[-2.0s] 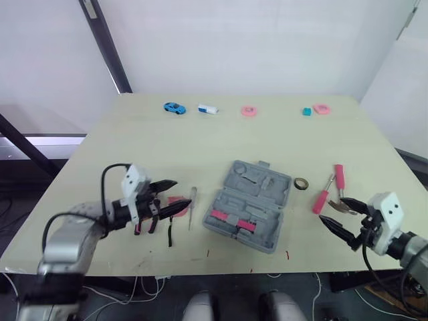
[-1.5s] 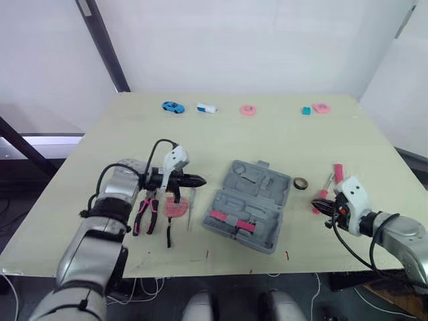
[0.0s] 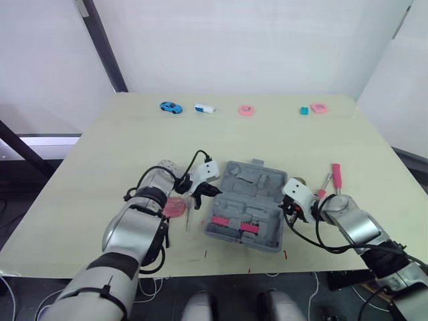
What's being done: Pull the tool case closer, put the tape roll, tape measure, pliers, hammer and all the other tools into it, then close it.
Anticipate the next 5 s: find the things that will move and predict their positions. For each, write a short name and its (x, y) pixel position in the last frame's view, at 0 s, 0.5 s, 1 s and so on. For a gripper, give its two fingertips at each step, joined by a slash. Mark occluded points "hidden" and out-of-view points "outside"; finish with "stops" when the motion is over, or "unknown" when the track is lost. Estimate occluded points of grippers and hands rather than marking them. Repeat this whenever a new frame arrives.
grey tool case: (247, 205) (245, 207) (244, 211) (243, 216) (243, 221) (242, 226) (242, 230) (243, 235) (243, 239) (244, 242) (245, 244)
left gripper: (221, 191)/(223, 193) (217, 197)/(218, 199) (213, 204)/(214, 206) (210, 213)/(211, 215) (209, 217)/(210, 219) (208, 220)/(210, 222) (208, 224)/(210, 226) (208, 228)/(210, 230) (209, 232)/(210, 234) (209, 235)/(210, 237) (209, 238)/(211, 240)
right gripper: (280, 204)/(278, 206) (276, 204)/(275, 205) (273, 204)/(272, 206) (271, 207)/(270, 208) (271, 212)/(270, 213) (272, 217)/(271, 218) (273, 221)/(271, 223) (274, 225)/(272, 227) (274, 230)/(273, 231) (275, 232)/(274, 234) (276, 233)/(274, 235)

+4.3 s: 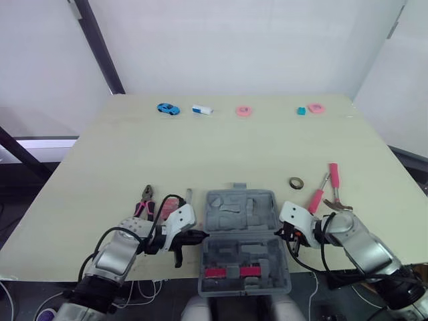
left gripper: (209, 234)/(210, 236) (209, 237)/(211, 239) (210, 239)/(211, 241) (210, 236)/(211, 238) (207, 237)/(209, 239) (189, 219)/(190, 221) (139, 233)/(158, 249) (148, 220)/(166, 239) (174, 200)/(187, 225) (189, 190)/(199, 218) (189, 191)/(199, 219)
right gripper: (275, 232)/(274, 234) (275, 233)/(274, 235) (277, 233)/(275, 235) (276, 233)/(276, 235) (282, 234)/(282, 236) (294, 214)/(293, 216) (352, 219)/(338, 245) (348, 211)/(335, 236) (321, 190)/(311, 209) (302, 178)/(296, 191) (299, 179)/(297, 188)

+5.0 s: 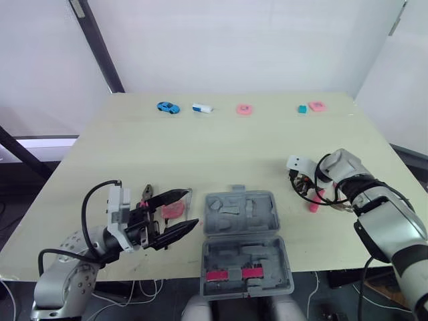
black tape roll: (299, 183) (257, 178) (213, 199) (210, 203) stops
left gripper: (189, 191)/(199, 219) (172, 197)/(184, 222) (148, 207)/(162, 230) (147, 207)/(161, 231) (148, 206)/(162, 229) (149, 204)/(163, 227) (152, 203)/(167, 226) (157, 202)/(172, 224) (157, 203)/(172, 225) (150, 215)/(166, 234) (137, 231)/(158, 244)
right gripper: (299, 179)/(297, 188) (257, 177)/(256, 187) (213, 198)/(211, 206) (209, 201)/(207, 209) (205, 198)/(203, 206) (200, 196)/(199, 203) (201, 197)/(199, 203) (204, 200)/(202, 205) (205, 201)/(203, 206) (227, 200)/(227, 205) (301, 213)/(292, 223)

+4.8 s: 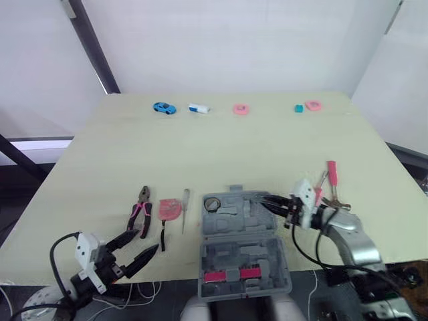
pink tape measure: (170, 209) (170, 209) (172, 209) (174, 208) (175, 207) (176, 207) (171, 216) (168, 237) (169, 241) stops
left gripper: (140, 229)/(159, 244) (132, 234)/(156, 245) (143, 228)/(167, 235) (152, 224)/(175, 227) (156, 222)/(174, 223) (164, 219)/(171, 220) (166, 232)/(170, 233) (164, 256)/(167, 257) (134, 261)/(149, 280) (145, 237)/(155, 263) (162, 225)/(167, 253)
right gripper: (259, 196)/(259, 203) (362, 239)/(341, 254) (316, 218)/(307, 248) (278, 201)/(280, 242) (279, 198)/(280, 238) (280, 200)/(281, 240) (280, 203)/(281, 244) (279, 208)/(281, 250) (279, 209)/(281, 252) (282, 210)/(285, 254) (282, 209)/(286, 253)

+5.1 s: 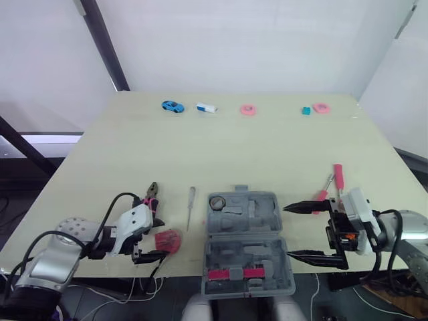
pink tape measure: (168, 241) (172, 239) (175, 237) (179, 235) (180, 234) (180, 234) (176, 240) (204, 213) (224, 202) (246, 205) (279, 218)
left gripper: (165, 224)/(170, 252) (168, 221)/(171, 250) (171, 218)/(173, 248) (174, 215)/(174, 245) (183, 217)/(177, 247) (185, 219)/(177, 248) (180, 227)/(174, 255) (204, 199)/(205, 227) (224, 188)/(226, 217) (229, 190)/(231, 219) (218, 199)/(220, 233)
right gripper: (282, 209)/(286, 252) (282, 209)/(285, 253) (281, 209)/(284, 253) (281, 209)/(284, 253) (284, 212)/(286, 256) (285, 212)/(286, 256) (283, 208)/(281, 248) (254, 199)/(242, 216) (238, 195)/(230, 201) (245, 198)/(242, 201) (277, 211)/(274, 214)

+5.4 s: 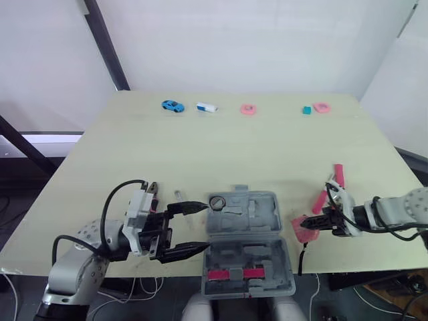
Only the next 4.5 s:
pink tape measure: (305, 229) (306, 228) (308, 228) (308, 227) (307, 227) (298, 217) (279, 198) (268, 202) (262, 202) (262, 203)
left gripper: (209, 206)/(211, 244) (207, 210)/(210, 247) (189, 215)/(191, 250) (181, 218)/(181, 254) (183, 218)/(183, 254) (184, 217)/(185, 252) (183, 214)/(187, 247) (175, 210)/(181, 241) (171, 208)/(179, 237) (171, 208)/(179, 236)
right gripper: (304, 221)/(300, 225) (318, 213)/(309, 222) (320, 209)/(316, 231) (305, 212)/(310, 241) (301, 214)/(307, 240) (293, 206)/(297, 230) (275, 189)/(278, 210) (265, 192)/(268, 213) (260, 192)/(263, 213) (260, 188)/(263, 210)

